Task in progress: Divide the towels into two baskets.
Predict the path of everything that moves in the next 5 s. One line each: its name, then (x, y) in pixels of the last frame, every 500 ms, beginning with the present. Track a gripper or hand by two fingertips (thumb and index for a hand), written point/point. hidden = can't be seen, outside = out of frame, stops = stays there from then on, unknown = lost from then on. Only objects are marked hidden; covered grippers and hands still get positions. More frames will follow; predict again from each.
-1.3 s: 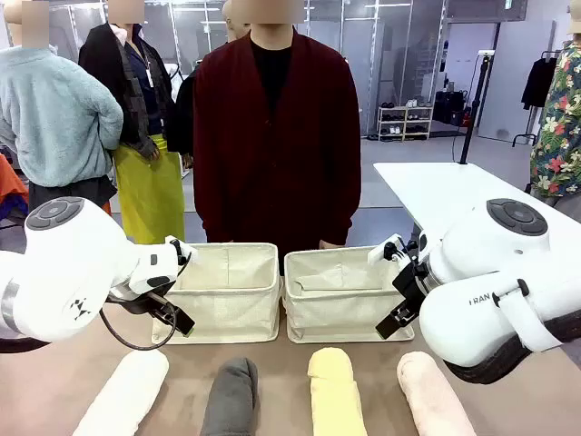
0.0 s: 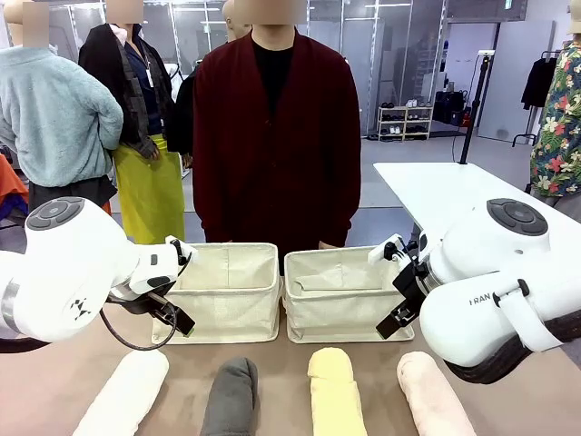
hand on the left: (232, 256)/(224, 271) outside outside outside outside (235, 245)/(225, 257) (230, 228)/(220, 238) (228, 228)/(219, 244) (225, 229)/(217, 246) (218, 227)/(210, 244) (215, 228)/(209, 245)
hand on the right: (320, 255)/(327, 271) (320, 256)/(327, 271) (320, 256)/(327, 271) (320, 256)/(327, 272) (323, 257)/(329, 272) (332, 257)/(338, 272) (348, 256)/(353, 271) (351, 254)/(357, 269) (350, 256)/(355, 270) (333, 256)/(339, 271) (323, 255)/(329, 271)
robot's left gripper: (189, 331)/(161, 311) (190, 329)/(161, 310) (193, 314)/(167, 302) (116, 268)/(118, 275) (12, 250)/(31, 266) outside outside outside outside outside/(7, 265) (70, 297)/(69, 299)
robot's right gripper: (410, 311)/(381, 332) (410, 309)/(381, 330) (403, 298)/(373, 313) (430, 289)/(419, 280) (542, 299)/(548, 271) outside outside stops

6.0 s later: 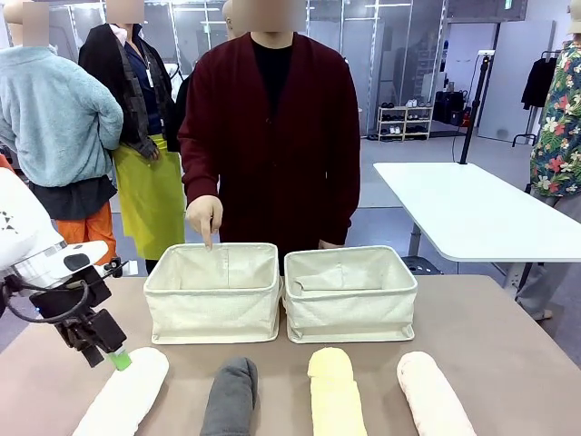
white rolled towel: (122, 397) (122, 397) (122, 397) (122, 397) (124, 399) (124, 395) (123, 390) (109, 376) (121, 365) (137, 326) (164, 280)
robot's left gripper: (124, 369)/(100, 364) (129, 364)/(103, 358) (139, 371)/(110, 367) (140, 381)/(105, 377) (137, 394)/(117, 392) (142, 396)/(127, 395) (144, 384)/(130, 383) (136, 364)/(127, 355) (150, 359)/(151, 345) (149, 345)/(154, 329) (179, 286)/(188, 272)

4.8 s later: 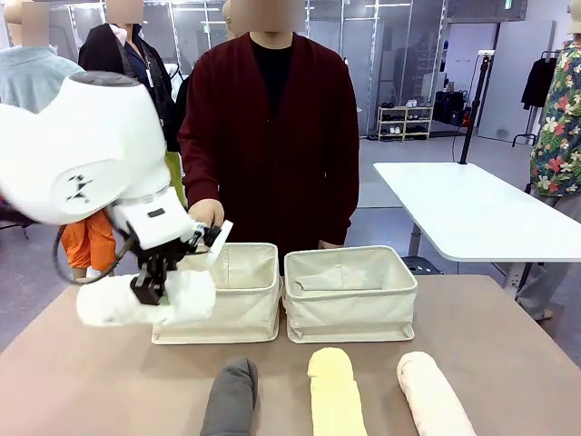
white rolled towel: (146, 299) (183, 268) (207, 262) (218, 282) (223, 301) stops
hand on the left: (216, 234)/(211, 254) (213, 236)/(207, 255) (211, 237)/(204, 255) outside outside (235, 252)/(225, 267) (229, 255)/(220, 270) (230, 255)/(221, 270) (231, 254)/(222, 270) (235, 254)/(226, 269) (242, 252)/(233, 267)
hand on the right: (320, 254)/(326, 270) (320, 255)/(326, 270) (320, 256)/(326, 271) (319, 257)/(326, 272) (319, 256)/(325, 271) (320, 255)/(326, 271) (320, 255)/(327, 271) (320, 255)/(326, 271) (320, 256)/(326, 272) (323, 256)/(329, 271) (330, 237)/(336, 252)
robot's left gripper: (163, 307)/(171, 291) (201, 269)/(209, 257) (216, 262)/(227, 246) (218, 262)/(231, 241) (218, 259)/(230, 234) (219, 260)/(231, 235) (217, 255)/(226, 231) (180, 249)/(181, 235) (69, 270)/(76, 270) outside outside

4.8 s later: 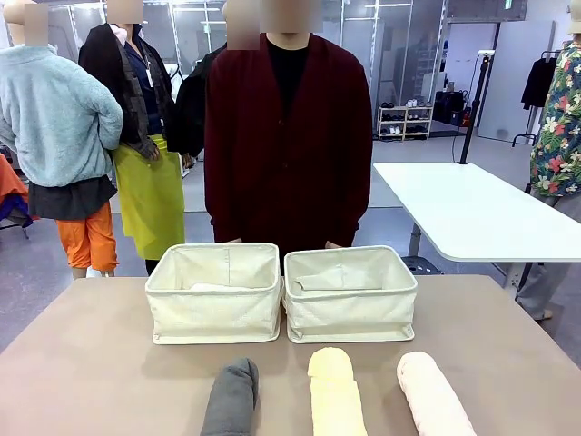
hand on the left: (241, 253)/(231, 269) (244, 251)/(235, 265) (244, 248)/(236, 263) (239, 248)/(231, 262) (227, 249)/(218, 264) (218, 252)/(210, 266) stops
hand on the right: (326, 255)/(332, 271) (337, 210)/(340, 223) (341, 225)/(351, 242) (341, 234)/(355, 254) (336, 237)/(350, 257) (329, 239)/(345, 259) stops
robot's right gripper: outside outside outside outside (525, 334)/(502, 319) (490, 346)/(455, 335) (460, 368)/(422, 357) (447, 384)/(409, 374) (421, 396)/(412, 394) (424, 393)/(408, 391) (420, 392)/(407, 397)

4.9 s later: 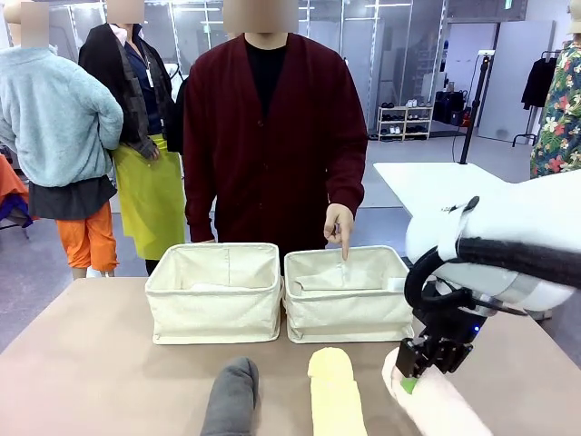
pale pink rolled towel: (437, 402) (451, 401) (459, 385) (440, 328) (407, 278) (386, 276) (364, 273) (347, 285) (339, 297) stops
hand on the right: (328, 238)/(345, 260) (328, 237)/(346, 259) (328, 237)/(346, 260) (327, 239)/(345, 261) (327, 242)/(344, 263) (329, 244)/(343, 263) (331, 247)/(342, 264) (332, 252)/(340, 267) (330, 255)/(337, 270) (326, 255)/(332, 270) (324, 253)/(331, 269)
robot's right gripper: (420, 391)/(405, 392) (420, 379)/(414, 388) (421, 388)/(414, 397) (401, 308)/(401, 321) (357, 261)/(358, 271) (336, 258)/(337, 267) (332, 258)/(333, 269) (333, 258)/(335, 274) (333, 254)/(334, 273) stops

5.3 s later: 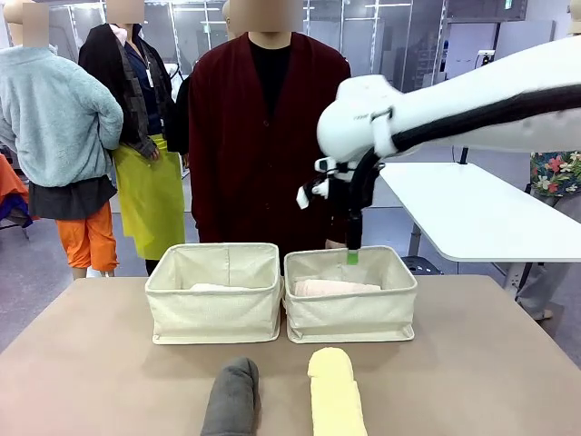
hand on the left: outside outside outside outside (237, 245)/(227, 258) (231, 222)/(224, 234) (231, 236)/(216, 255) (228, 233)/(212, 251) (221, 231)/(205, 251) (215, 232)/(200, 252) (213, 232)/(201, 253)
hand on the right: (326, 253)/(332, 269) (324, 254)/(330, 270) (325, 254)/(331, 270) (329, 254)/(336, 269) (343, 255)/(349, 270) (356, 255)/(361, 269) (360, 253)/(365, 268) (355, 257)/(359, 271) (341, 259)/(346, 272) (326, 257)/(333, 272) (320, 256)/(327, 271)
robot's left gripper: outside outside outside outside outside outside outside outside outside (53, 277)/(41, 285) (133, 311)/(102, 318)
robot's right gripper: (351, 244)/(351, 261) (411, 265)/(406, 274) (458, 284)/(464, 277) (564, 326)/outside (579, 330)/outside stops

